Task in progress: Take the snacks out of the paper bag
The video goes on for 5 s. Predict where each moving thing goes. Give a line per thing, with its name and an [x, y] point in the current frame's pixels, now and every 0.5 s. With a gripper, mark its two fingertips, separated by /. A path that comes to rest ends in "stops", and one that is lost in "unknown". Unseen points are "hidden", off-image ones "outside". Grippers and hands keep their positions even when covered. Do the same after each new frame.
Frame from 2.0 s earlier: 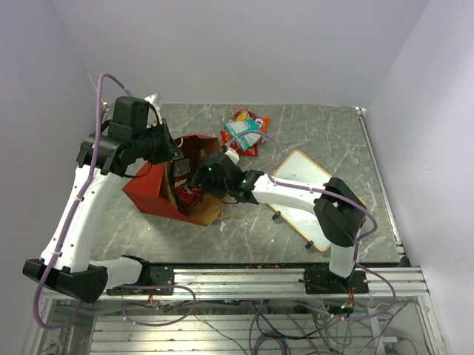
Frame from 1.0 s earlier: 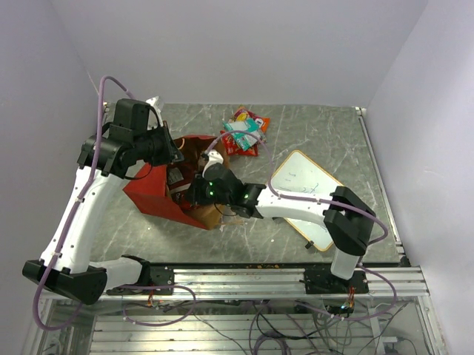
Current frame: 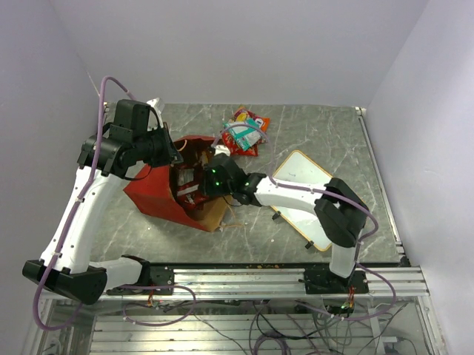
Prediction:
red Doritos bag: [190, 186] [193, 206] [190, 200] [188, 198] [187, 197] [194, 192] [215, 178] [242, 154] [269, 130] [281, 126] [281, 136]
robot's left gripper: [183, 159]/[183, 159] [183, 159]/[183, 159] [182, 159]/[182, 159] [182, 160]/[182, 160] [183, 160]/[183, 160] [183, 159]/[183, 159] [181, 158]/[181, 158] [178, 160]/[178, 160] [175, 160]/[175, 160] [174, 153]/[174, 153] [173, 150]/[173, 150]
robot's right gripper: [198, 188]/[201, 188] [202, 218]/[203, 218] [198, 204]/[209, 199] [195, 213]/[207, 197] [191, 211]/[196, 198] [196, 200]/[197, 199] [222, 185]/[222, 185] [254, 129]/[255, 129] [270, 101]/[271, 101] [284, 112]/[285, 112] [275, 127]/[275, 127]

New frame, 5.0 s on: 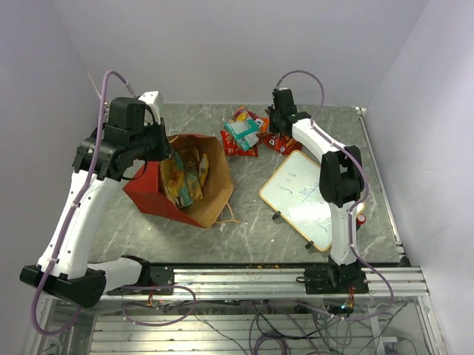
red paper bag: [181, 181] [180, 180] [180, 180] [180, 181] [180, 182] [180, 182] [180, 183] [180, 187] stops
tan and teal chip bag: [181, 178] [181, 178] [181, 178] [181, 178] [182, 179] [182, 180] [182, 181] [183, 185] [189, 188] [193, 182] [213, 160]
robot's left gripper: [173, 150]/[173, 150] [173, 149]/[173, 149] [179, 150]/[179, 150] [179, 151]/[179, 151] [182, 150]/[182, 150] [186, 151]/[186, 151] [184, 154]/[184, 154] [180, 155]/[180, 155] [180, 159]/[180, 159] stops
robot's right gripper: [274, 128]/[274, 128] [263, 128]/[276, 128] [251, 113]/[263, 112] [213, 140]/[221, 137] [184, 165]/[192, 161] [169, 182]/[182, 176] [155, 176]/[171, 170] [173, 177]/[176, 176] [183, 173]/[184, 173] [190, 170]/[191, 169] [211, 145]/[212, 145]

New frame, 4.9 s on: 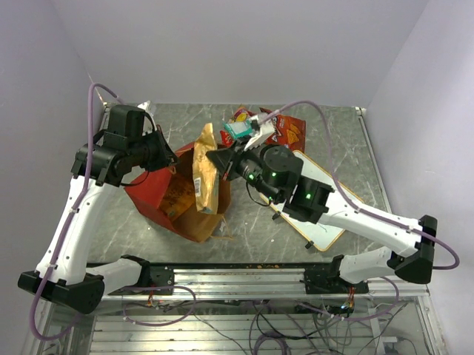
tan and teal chip bag: [205, 169] [250, 115] [306, 113] [309, 118] [299, 125] [288, 131] [288, 133] stops
small yellow candy packet: hidden [205, 178] [205, 178] [205, 178] [205, 178] [205, 178] [205, 178] [205, 178] [206, 179] [207, 181] [210, 188]
robot's left gripper: [179, 160]/[179, 160] [180, 159]/[180, 159] [176, 147]/[176, 147] [173, 146]/[173, 146] [175, 143]/[175, 143] [176, 140]/[176, 140] [177, 142]/[177, 142] [184, 153]/[184, 153] [189, 164]/[189, 164] [190, 174]/[190, 174] [186, 179]/[186, 179]
robot's right gripper: [208, 151]/[209, 151] [269, 85]/[270, 85] [315, 90]/[316, 90] [313, 100]/[314, 100] [280, 111]/[280, 111] [266, 119]/[268, 119] [263, 115]/[268, 116] [252, 135]/[259, 135] [229, 167]/[237, 165] [187, 225]/[195, 215] [177, 219]/[188, 205]

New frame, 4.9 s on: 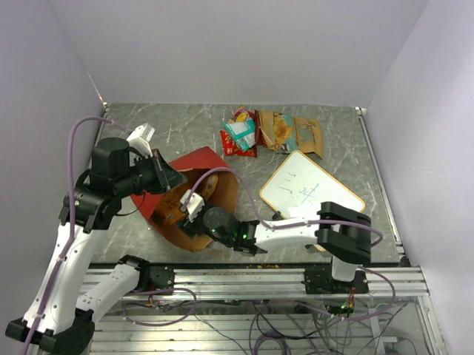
orange Kettle chip bag: [173, 203] [173, 207] [172, 207] [174, 205] [178, 204] [183, 204] [186, 206] [189, 208] [196, 197] [224, 150] [274, 118]
small yellow candy packet: [210, 187] [211, 195] [210, 197] [210, 196] [213, 195] [216, 193] hidden hidden hidden [213, 194] [213, 193]
robot's left gripper: [186, 178]/[186, 178] [187, 183]/[187, 183] [191, 175]/[191, 175] [179, 172]/[179, 172] [174, 179]/[174, 179] [177, 173]/[177, 173] [177, 162]/[177, 162] [175, 159]/[175, 159] [177, 164]/[177, 164] [175, 162]/[175, 162] [171, 147]/[171, 147]
robot's right gripper: [177, 219]/[188, 205] [162, 222]/[175, 203] [156, 213]/[174, 194] [164, 207]/[171, 200] [176, 202]/[177, 202] [182, 206]/[183, 205] [187, 201]/[188, 200] [195, 200]/[195, 199] [201, 183]/[202, 182] [233, 130]/[234, 129] [281, 96]/[282, 96]

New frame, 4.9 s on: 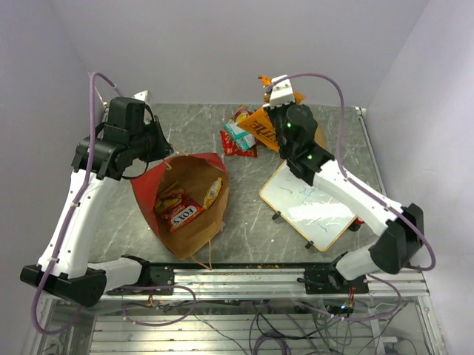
orange Kettle chip bag: [273, 118] [288, 111] [289, 125] [289, 137] stops
robot's left gripper: [172, 149]/[172, 149] [171, 144]/[171, 144] [167, 142]/[167, 142] [174, 137]/[174, 137] [182, 142]/[182, 142] [182, 146]/[182, 146] [188, 149]/[188, 149] [194, 159]/[194, 159] [193, 163]/[193, 163] [190, 156]/[190, 156] [189, 158]/[189, 158]
robot's right gripper: [279, 97]/[281, 97] [285, 94]/[286, 94] [287, 103]/[288, 103] [301, 125]/[302, 125] [293, 122]/[308, 127] [265, 118]/[288, 123] [238, 133]/[262, 135] [219, 172]/[245, 162] [197, 236]/[201, 204] [192, 236]/[183, 212] [180, 232]/[172, 214]

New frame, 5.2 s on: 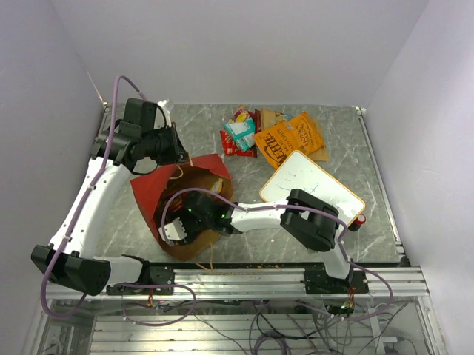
Fox's candy bag: [179, 209] [180, 209] [188, 208] [197, 210] [208, 169] [230, 123] hidden hidden hidden hidden [273, 135]
robot's left gripper: [190, 159]/[190, 159] [187, 157]/[187, 157] [184, 158]/[184, 158] [186, 161]/[186, 161] [187, 158]/[187, 158] [189, 153]/[189, 153] [188, 147]/[188, 147] [185, 143]/[185, 143] stops
robot's right gripper: [179, 229]/[173, 217] [177, 222]/[177, 221] [184, 220]/[184, 219] [193, 210]/[193, 209] [211, 154]/[212, 153] [257, 86]/[258, 85] [282, 105]/[282, 104] [280, 104]/[280, 103] [280, 96]/[281, 95] [284, 99]/[285, 99] [254, 123]/[263, 117]

